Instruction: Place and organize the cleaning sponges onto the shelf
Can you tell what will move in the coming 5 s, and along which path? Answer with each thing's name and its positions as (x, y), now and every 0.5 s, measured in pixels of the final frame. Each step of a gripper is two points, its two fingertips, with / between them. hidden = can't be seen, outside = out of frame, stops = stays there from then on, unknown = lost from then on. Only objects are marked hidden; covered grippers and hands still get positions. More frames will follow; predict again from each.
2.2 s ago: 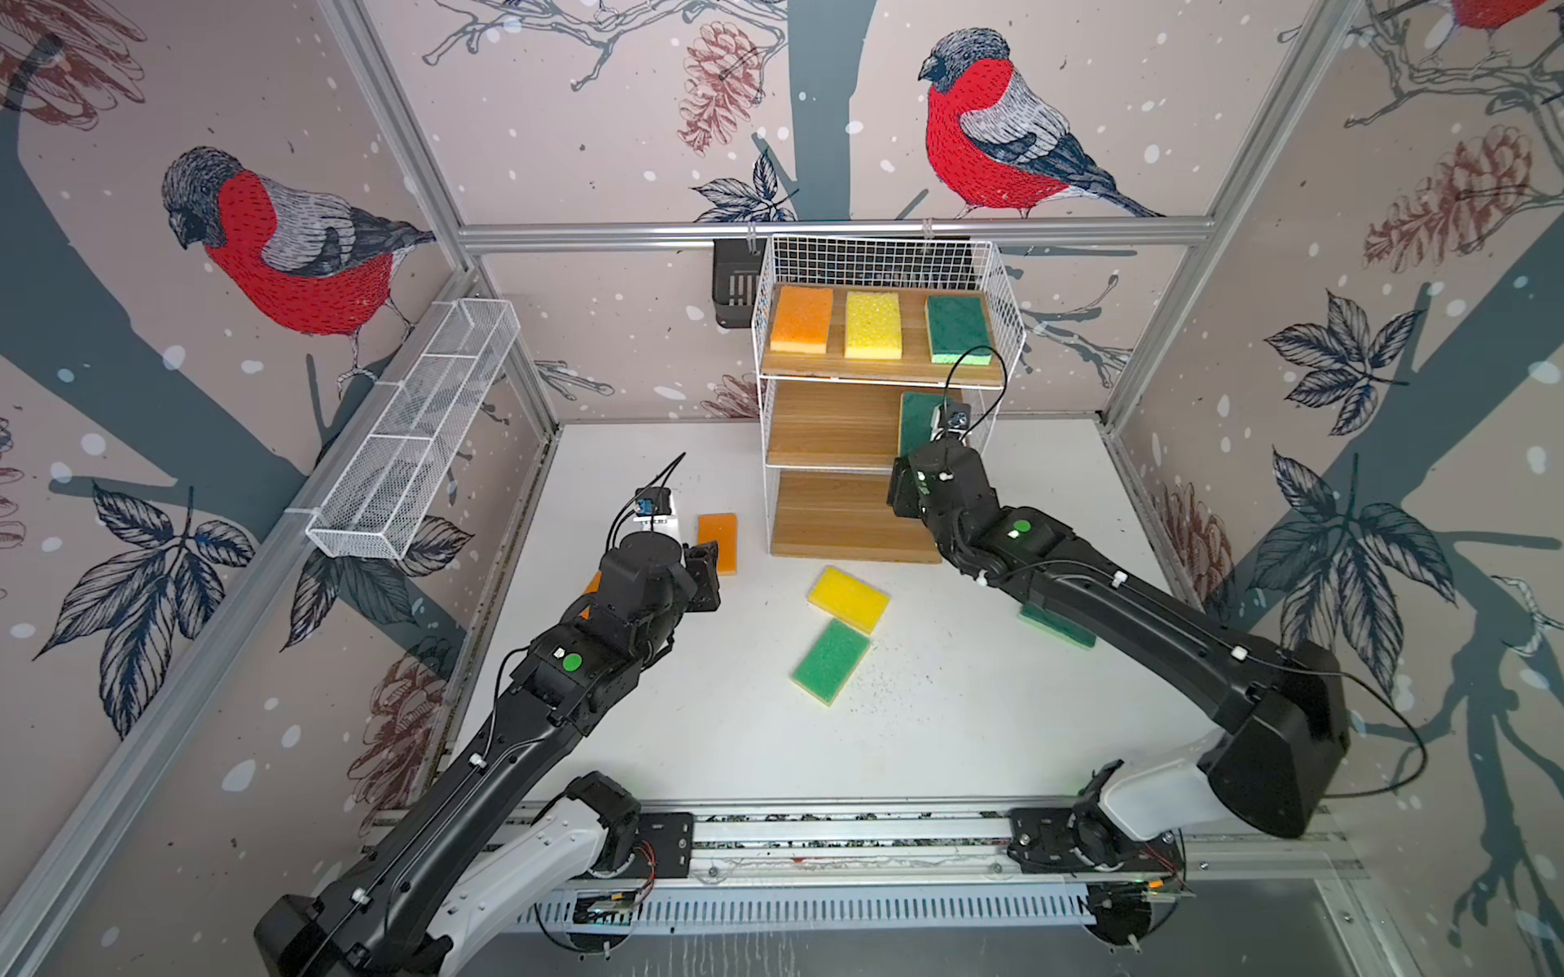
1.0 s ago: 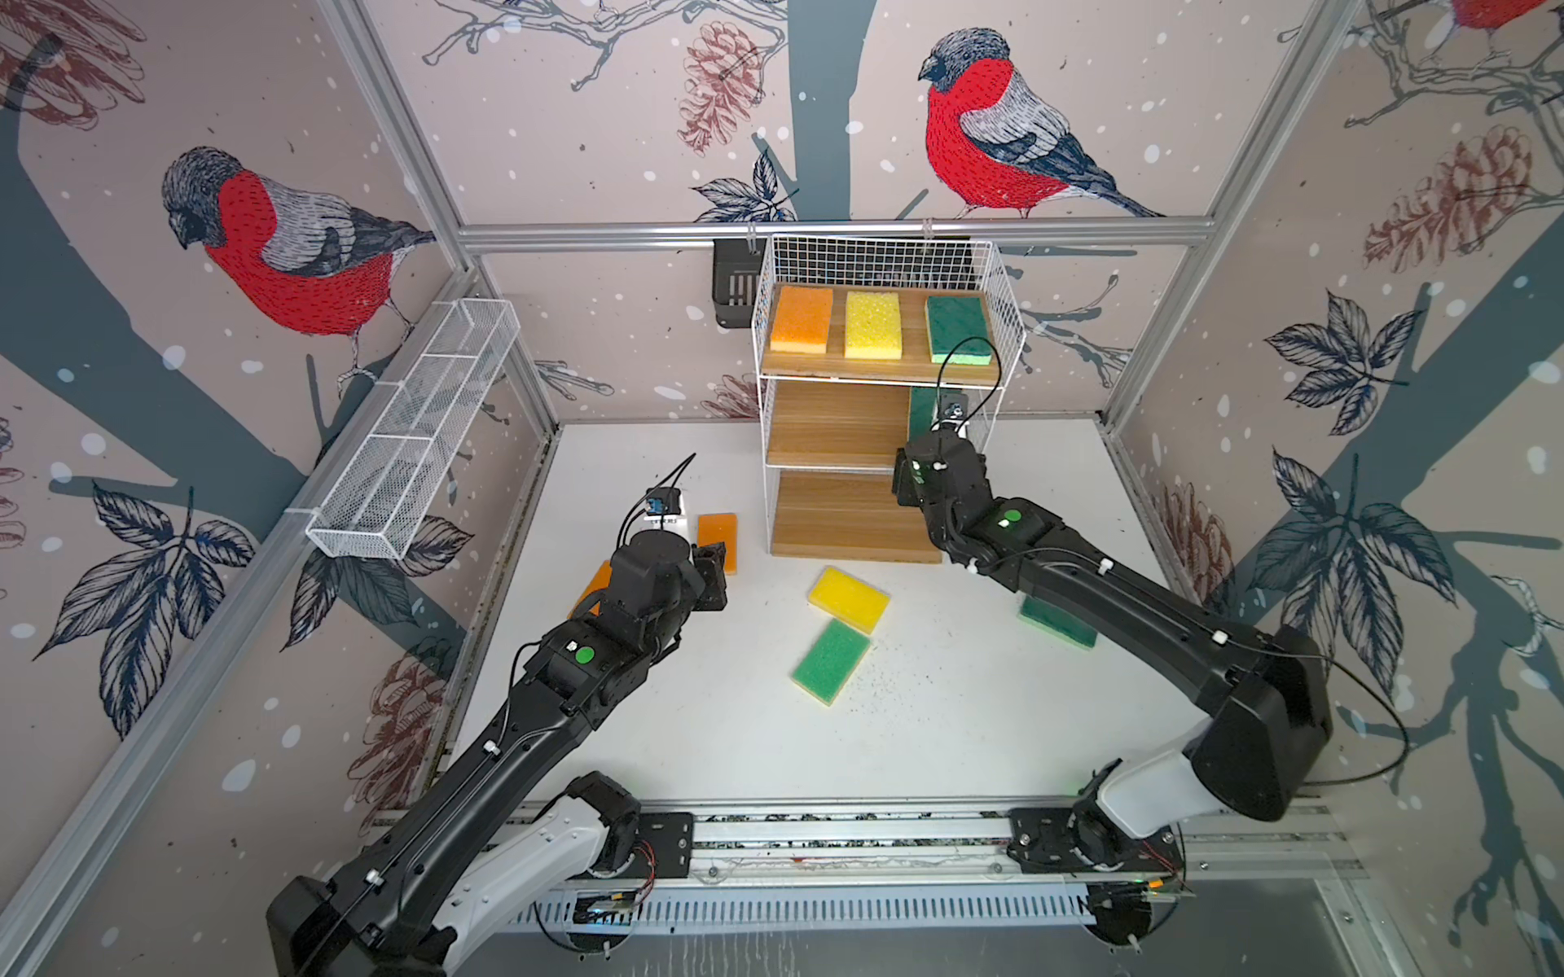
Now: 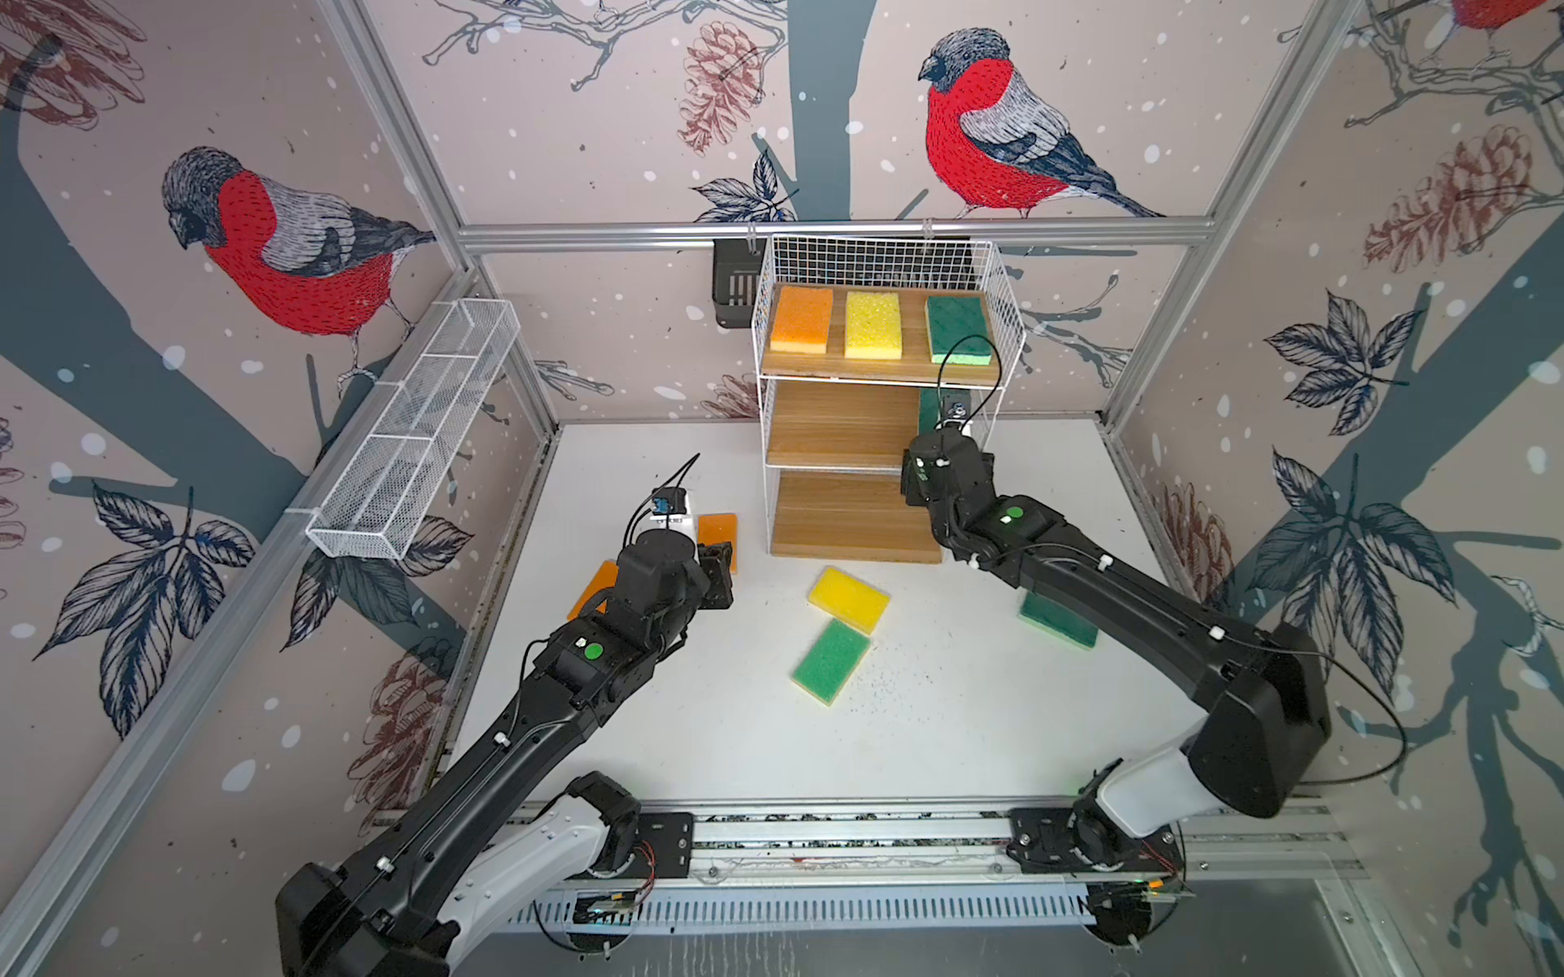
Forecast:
robot's right gripper: (915, 452)/(964, 454) (911, 448)/(966, 450) (916, 441)/(975, 444) (923, 463)/(968, 466) (946, 490)/(957, 492) (944, 477)/(952, 481) (951, 475)/(957, 479) (951, 466)/(958, 470) (950, 458)/(957, 462) (944, 456)/(950, 460) (938, 453)/(944, 458)

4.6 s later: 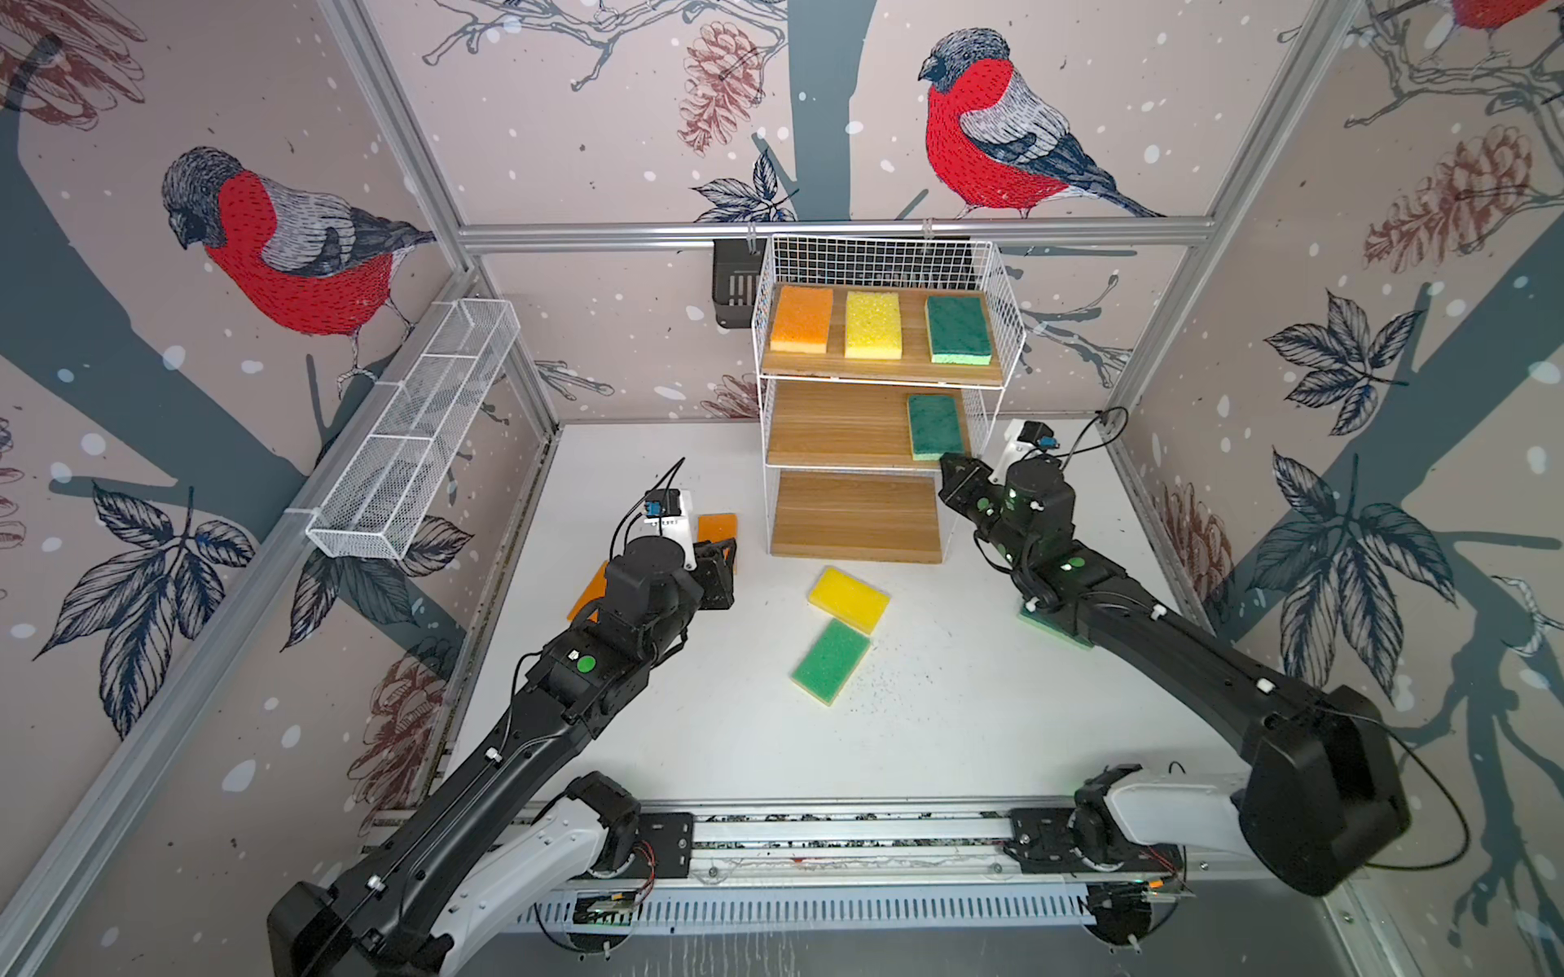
robot's left gripper: (711, 543)/(734, 542) (711, 543)/(734, 542) (711, 543)/(734, 542) (711, 546)/(741, 544) (716, 567)/(759, 568) (754, 632)/(803, 647) (766, 672)/(819, 698) (774, 675)/(826, 704) (787, 674)/(838, 705) stops
robot's right gripper: (943, 455)/(949, 459) (938, 453)/(943, 457) (937, 450)/(943, 455) (941, 455)/(950, 463) (941, 467)/(967, 486) (959, 511)/(999, 531) (973, 532)/(1018, 553) (982, 539)/(1028, 562) stops

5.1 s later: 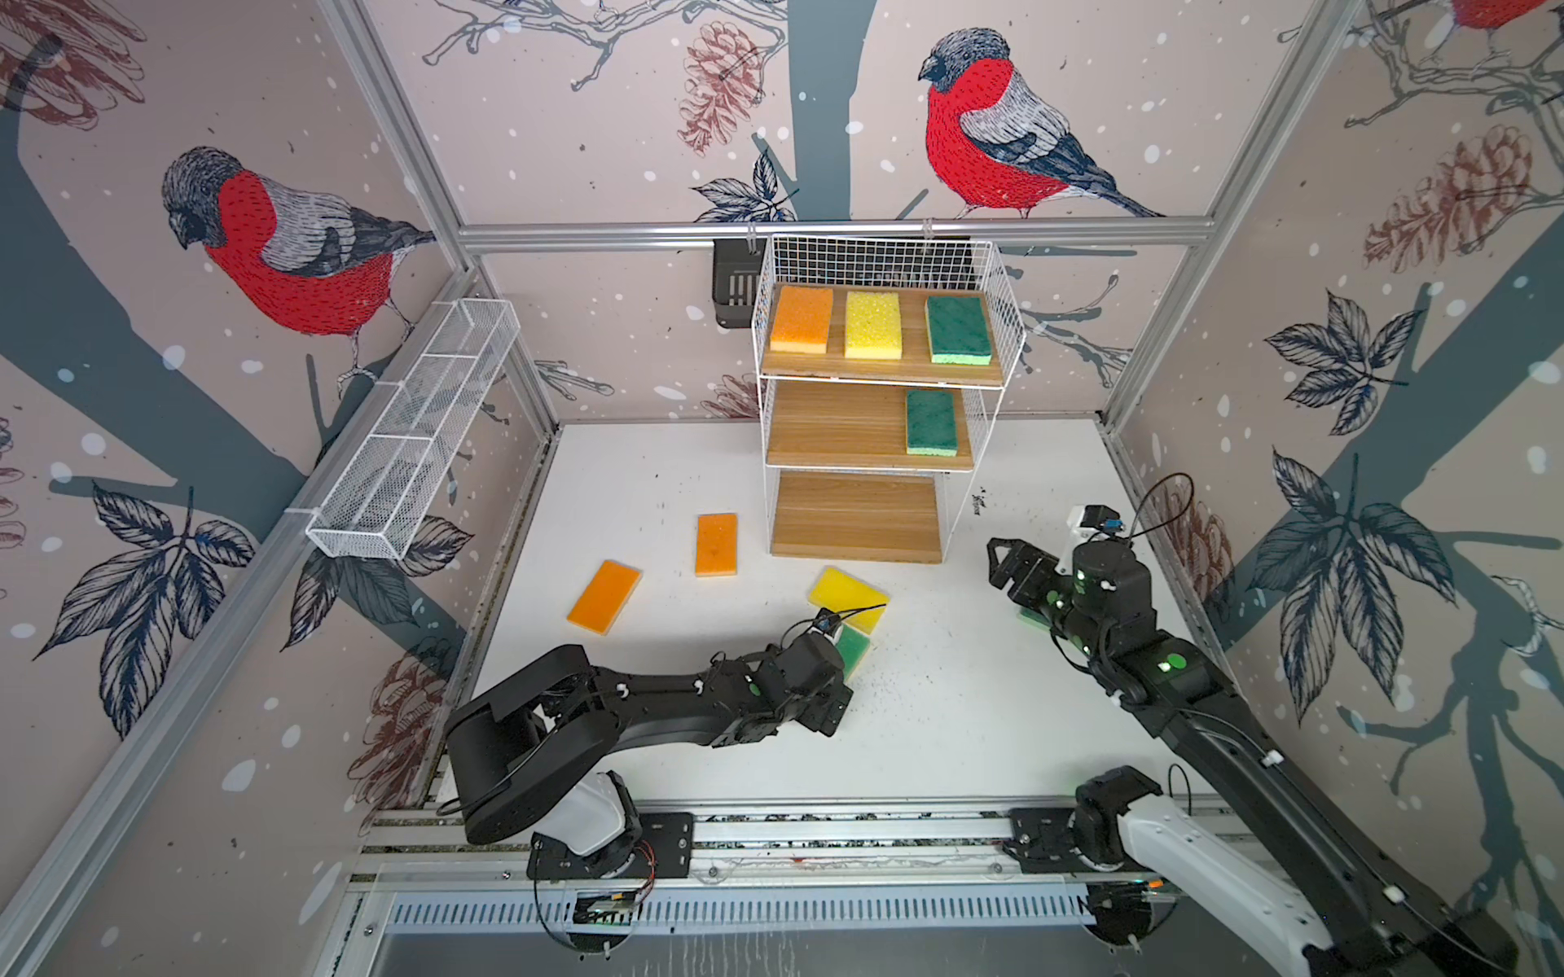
light green sponge: (833, 662) (831, 664) (850, 618) (861, 551) (866, 489) (874, 447) (880, 425) stops
robot's left gripper: (795, 668)/(844, 698) (798, 675)/(832, 695) (817, 639)/(854, 654) (826, 579)/(867, 589) (829, 517)/(874, 521) (845, 476)/(889, 481) (851, 459)/(894, 463) (847, 446)/(890, 448) stops
robot's right gripper: (991, 542)/(1038, 565) (997, 544)/(1044, 567) (1001, 545)/(1049, 568) (1004, 543)/(1053, 565) stops

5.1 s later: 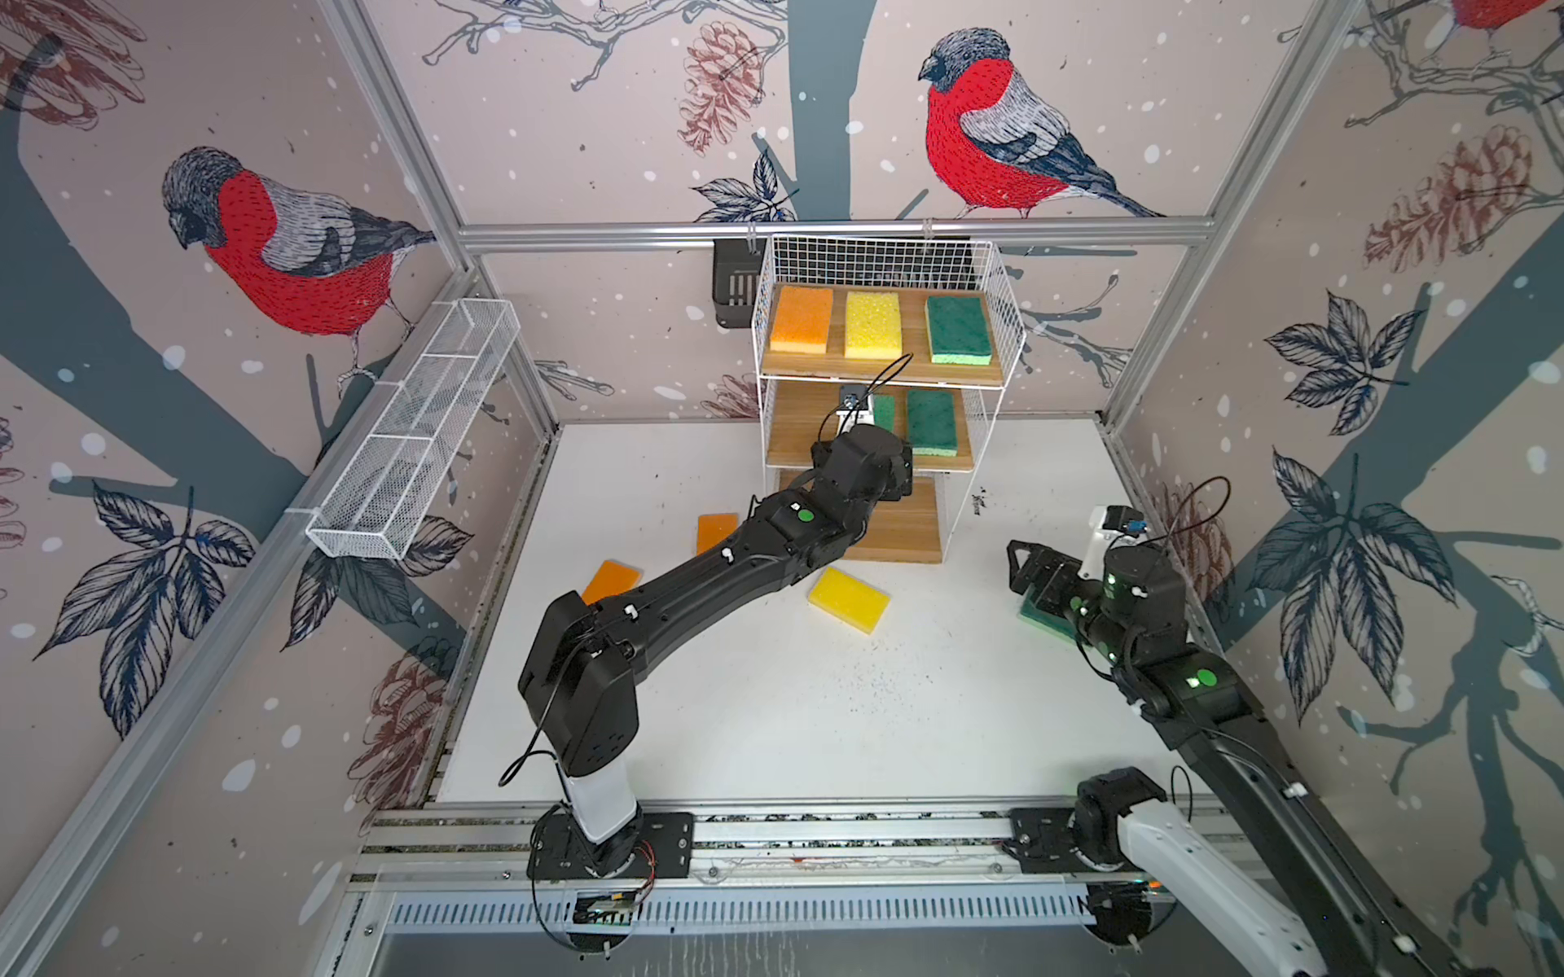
robot's left gripper: (846, 442)/(901, 443) (845, 465)/(886, 469) (868, 477)/(886, 480) (879, 461)/(887, 463) (876, 456)/(882, 457) (877, 454)/(884, 454) (878, 452)/(884, 453) (875, 449)/(882, 450) (863, 470)/(872, 472) (822, 501)/(838, 503) (746, 540)/(789, 542)

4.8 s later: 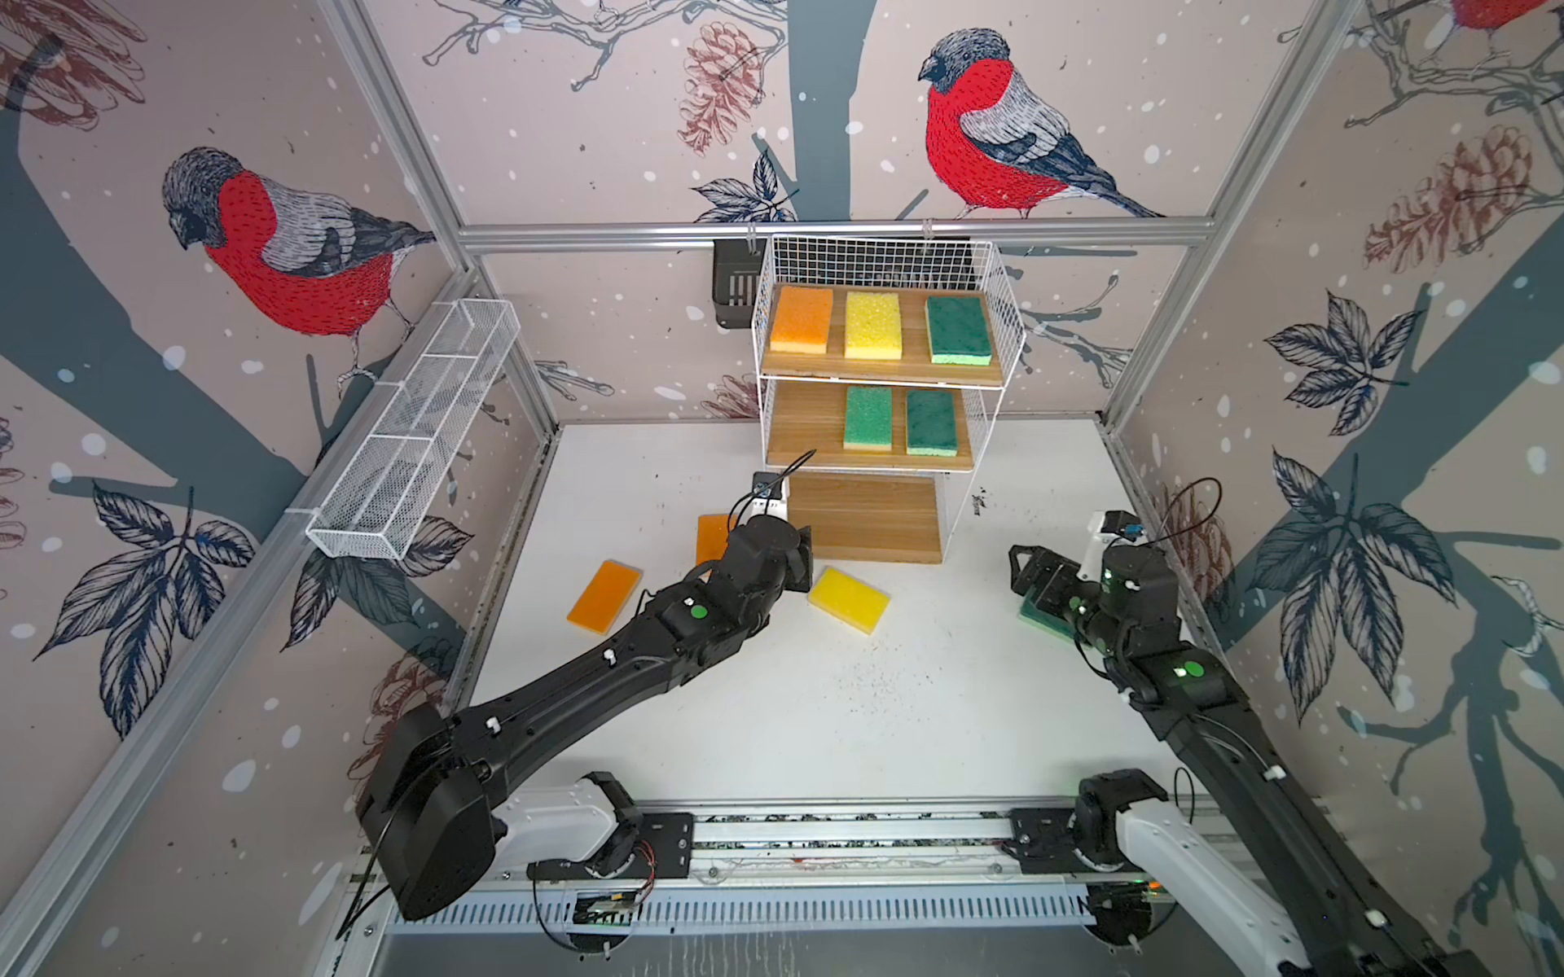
robot's left gripper: (778, 526)/(809, 530) (710, 571)/(760, 568) (681, 594)/(739, 583) (682, 591)/(738, 580) (688, 582)/(741, 574) (691, 571)/(744, 564) (696, 568)/(741, 562) (702, 573)/(737, 567) (692, 589)/(727, 582) (696, 596)/(733, 590) (703, 585)/(742, 581)

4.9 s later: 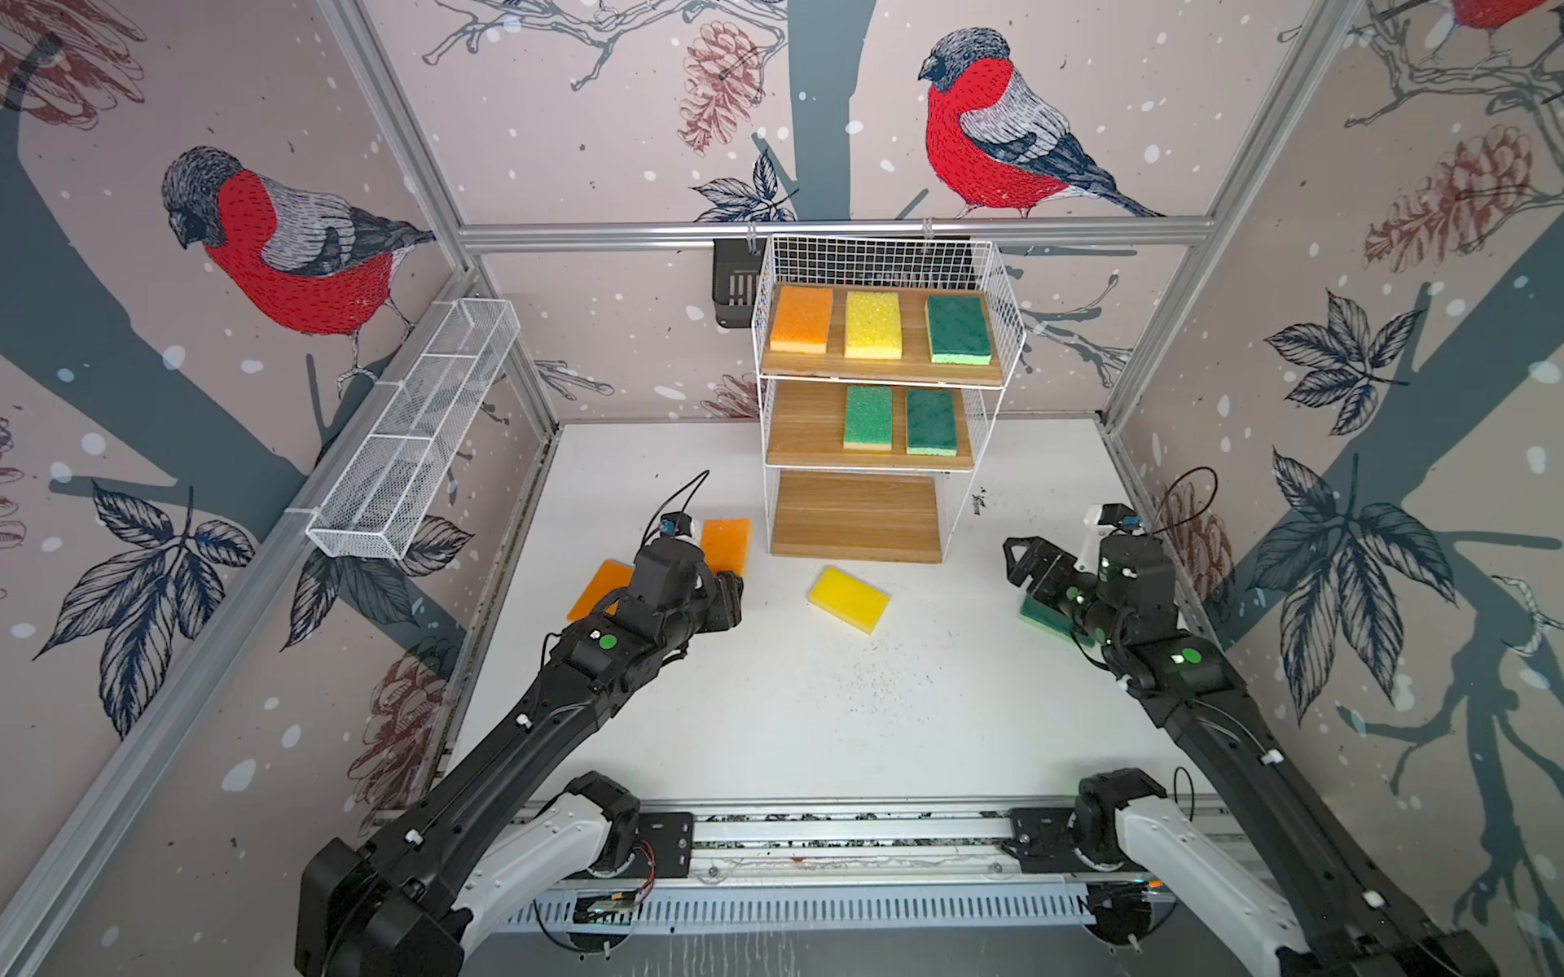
orange sponge: (723, 554) (741, 525) (761, 495) (787, 465) (805, 444) (812, 428) stops
robot's left gripper: (701, 587)/(740, 582) (720, 565)/(761, 565) (738, 532)/(780, 533) (761, 500)/(804, 502) (777, 477)/(819, 478) (787, 462)/(830, 461) (789, 451)/(832, 450) (787, 442)/(829, 441) stops

